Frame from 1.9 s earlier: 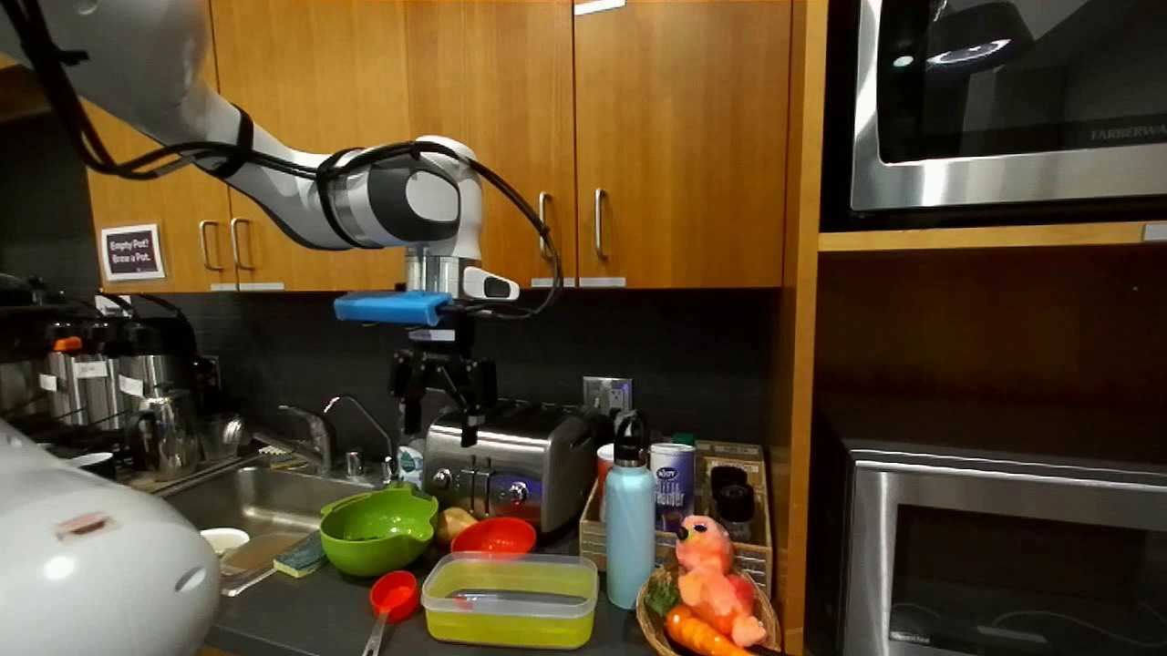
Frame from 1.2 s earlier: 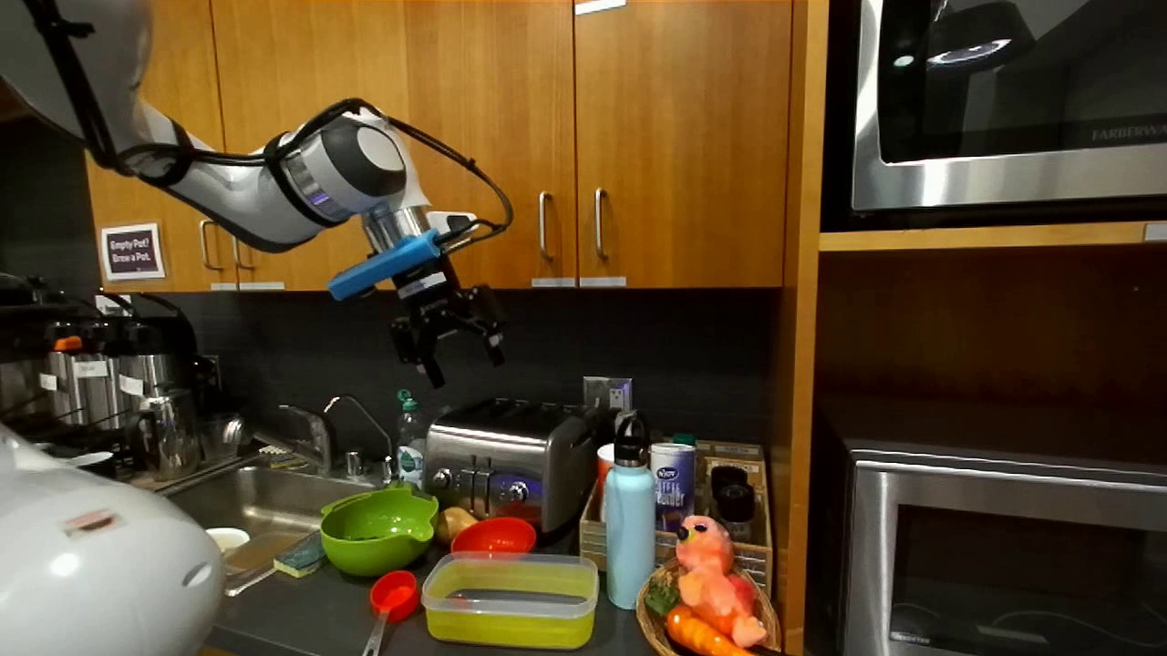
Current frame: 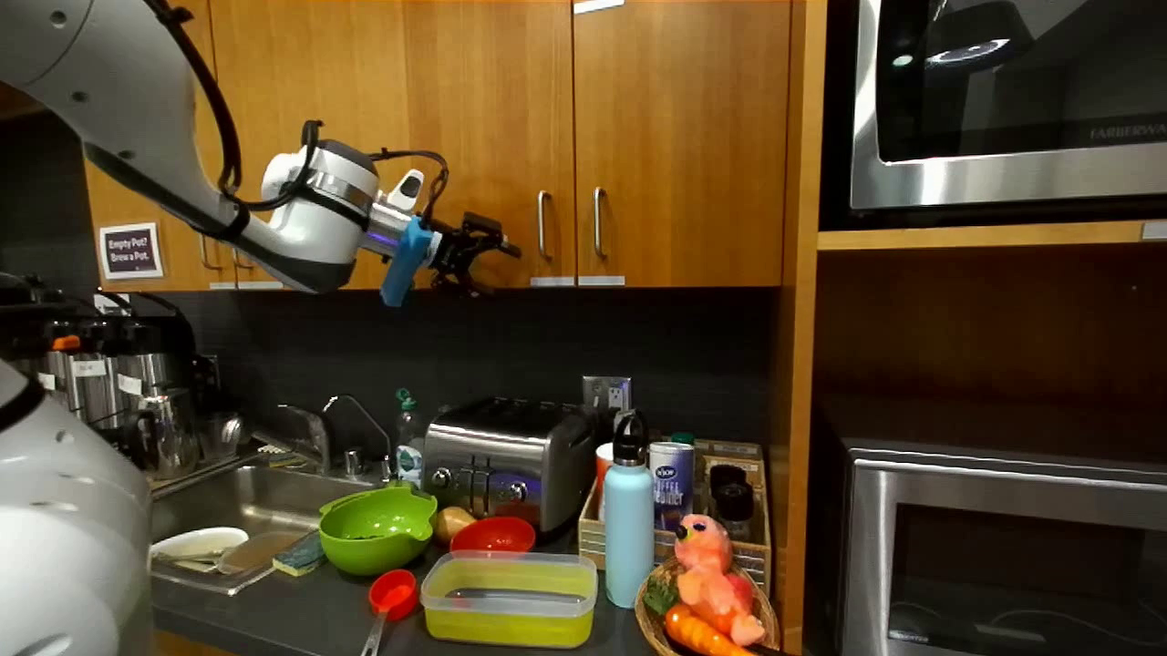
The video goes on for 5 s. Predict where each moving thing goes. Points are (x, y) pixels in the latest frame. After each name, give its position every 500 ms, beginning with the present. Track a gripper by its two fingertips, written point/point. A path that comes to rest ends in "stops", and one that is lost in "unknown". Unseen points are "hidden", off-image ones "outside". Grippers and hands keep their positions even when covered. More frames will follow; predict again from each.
gripper: (520, 252)/(496, 289) (399, 168)/(402, 216) (330, 30)/(371, 106) (446, 10)/(463, 86) (494, 110)/(472, 146) (512, 201)/(466, 206) (511, 246)/(454, 247) (527, 243)/(472, 257) (532, 211)/(478, 233) (532, 210)/(478, 232) (530, 167)/(483, 200)

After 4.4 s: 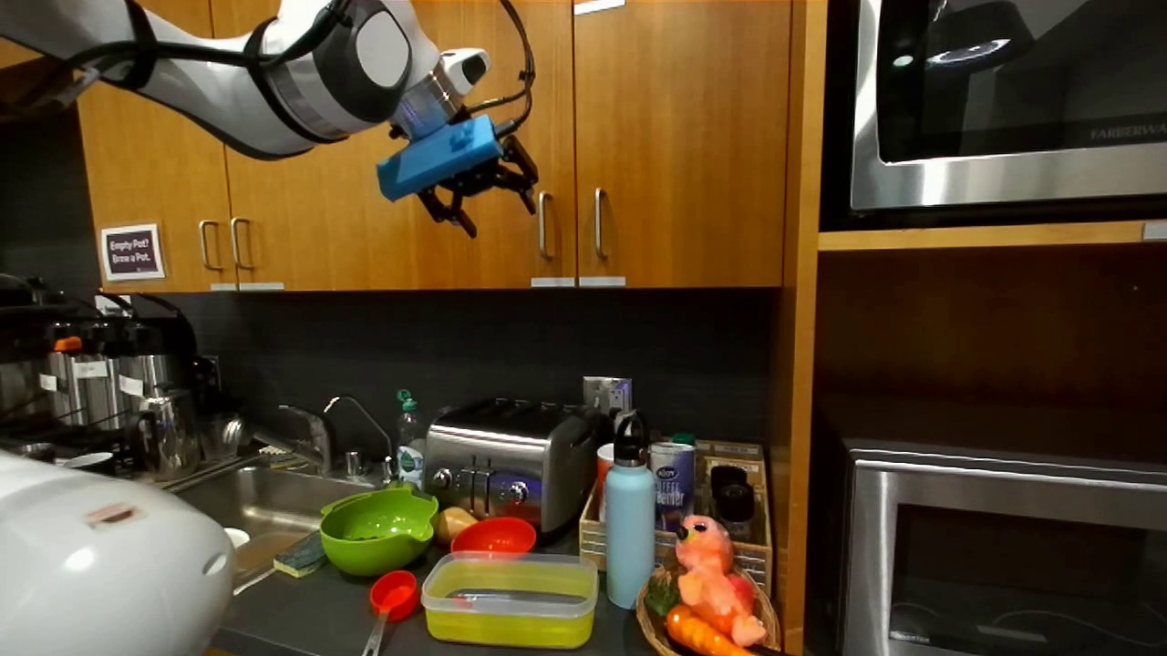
gripper: (533, 210)/(478, 232) (527, 174)/(478, 205) (567, 141)/(522, 183) (549, 150)/(503, 183) (547, 182)/(500, 203) (538, 202)/(490, 216) (558, 205)/(511, 220) (568, 206)/(529, 223) (551, 193)/(535, 203) (525, 152)/(525, 153) (539, 170)/(522, 182)

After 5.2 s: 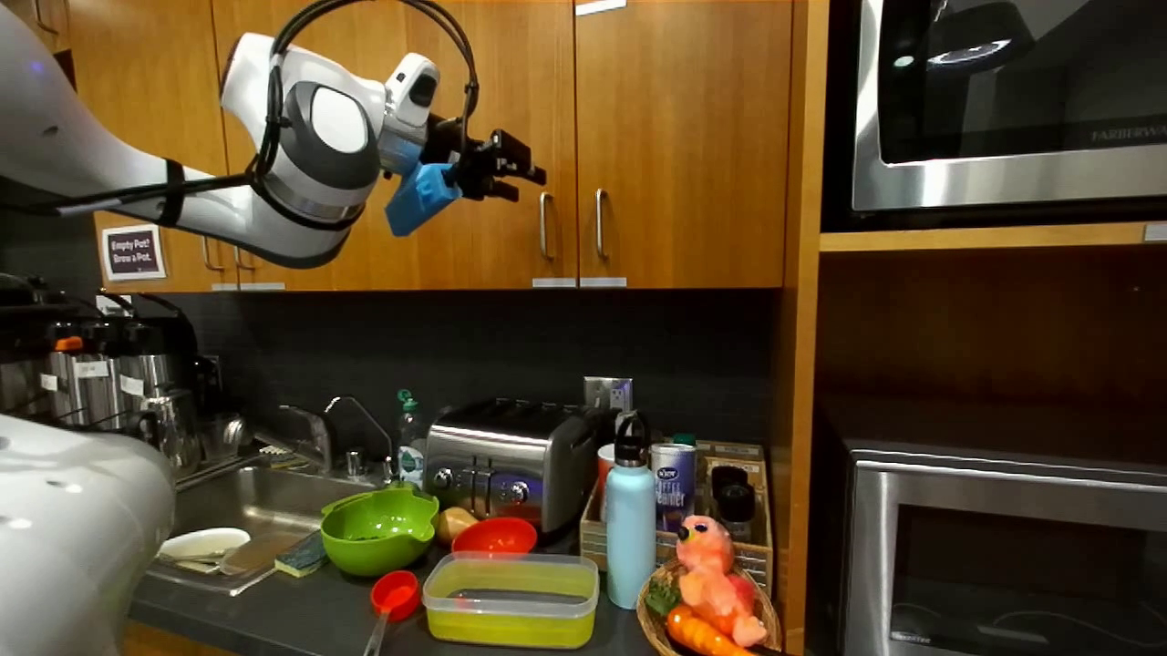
gripper: (543, 177)/(519, 193) (545, 183)/(508, 204) (549, 205)/(524, 217) (543, 213)/(540, 215) (540, 213)/(540, 213) (530, 195)/(530, 195) (522, 177)/(515, 181) (537, 183)/(511, 199) (551, 208)/(518, 228) (554, 210)/(530, 226) (549, 212)/(542, 217)

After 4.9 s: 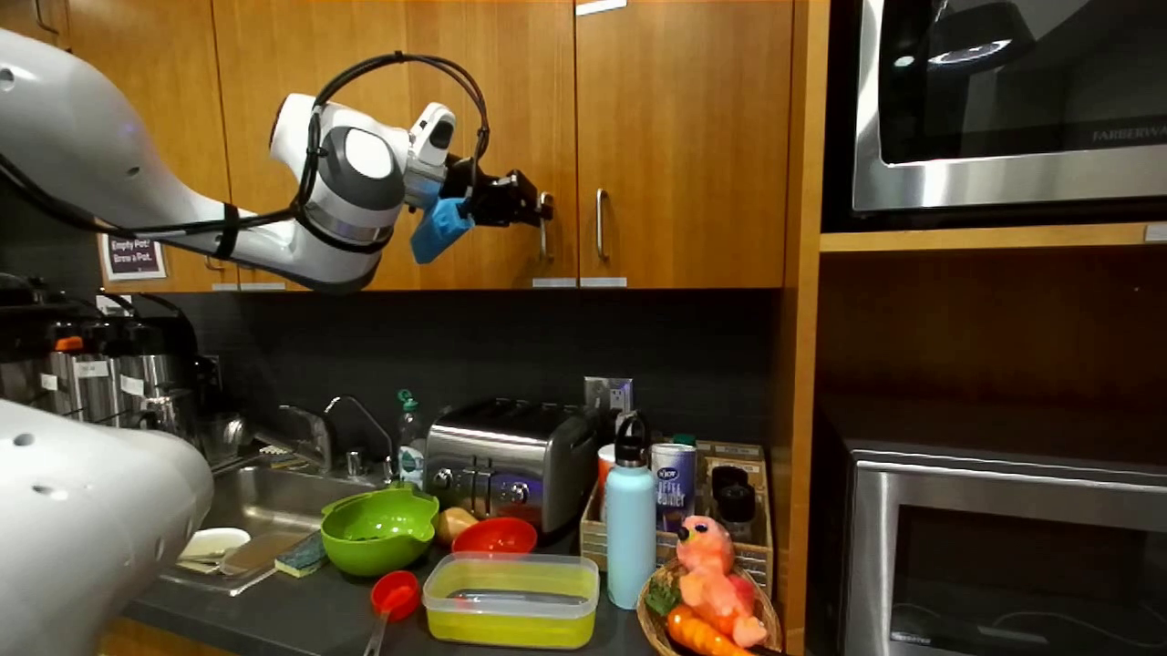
gripper: (551, 211)/(540, 219) (548, 213)/(543, 217) (547, 213)/(542, 217) (537, 211)/(532, 215) (475, 194)/(471, 199) (455, 168)/(448, 185) (466, 133)/(448, 166) (485, 112)/(458, 135) (485, 110)/(458, 133) (499, 150)/(473, 151) (504, 197)/(486, 182)

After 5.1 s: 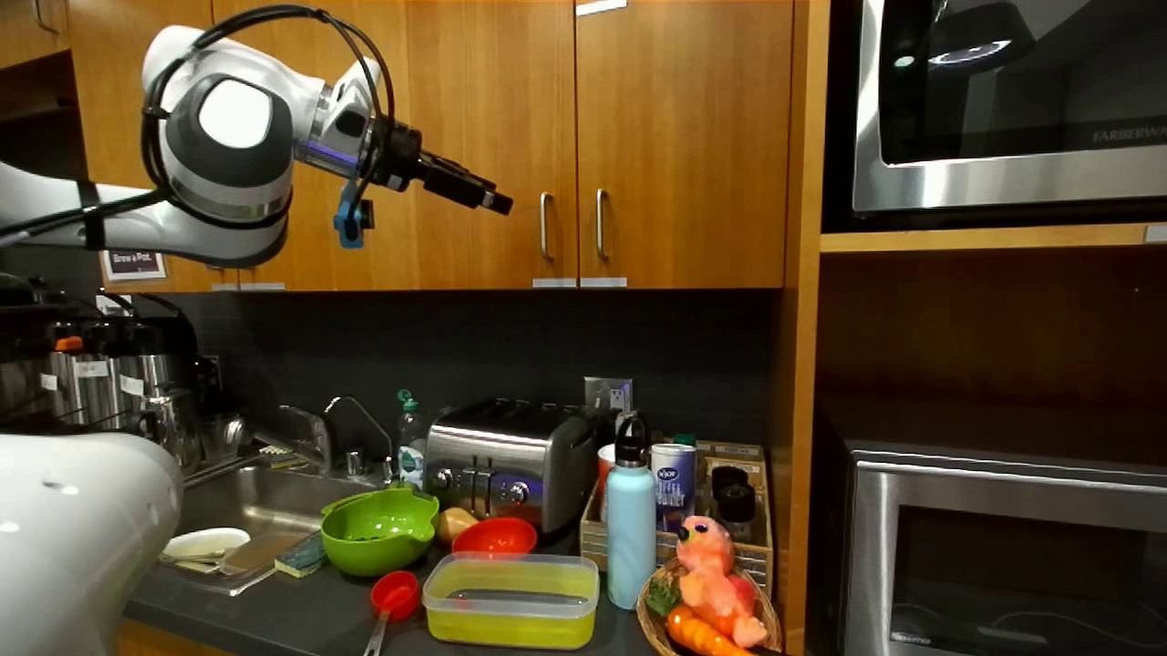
gripper: (510, 205)/(495, 191) (537, 214)/(522, 203) (558, 231)/(541, 199) (532, 237)/(515, 194) (518, 256)/(495, 218) (519, 244)/(486, 215) (512, 218)/(474, 189) (514, 222)/(476, 193) (527, 234)/(487, 208) (502, 260)/(456, 239) (516, 216)/(462, 216)

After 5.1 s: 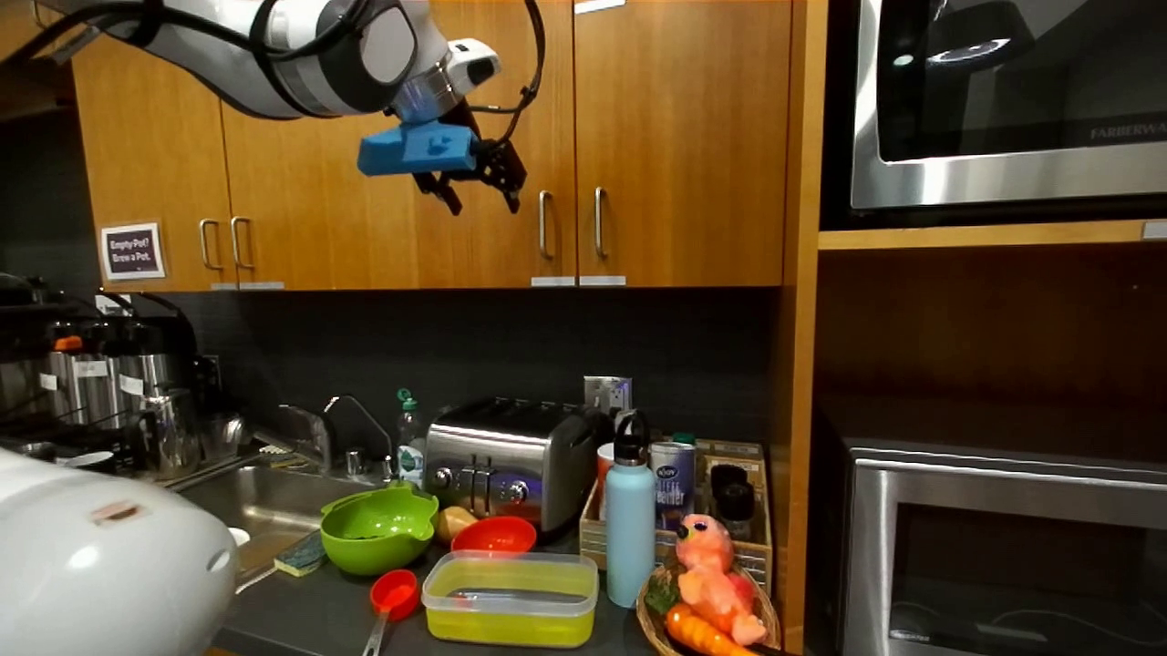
gripper: (515, 210)/(462, 212) (516, 204)/(462, 209) (529, 195)/(476, 202) (540, 210)/(486, 216) (538, 224)/(485, 231) (557, 225)/(505, 235) (558, 218)/(524, 227) (553, 220)/(543, 222) (551, 220)/(543, 222) (549, 210)/(540, 212) (513, 146)/(504, 148)

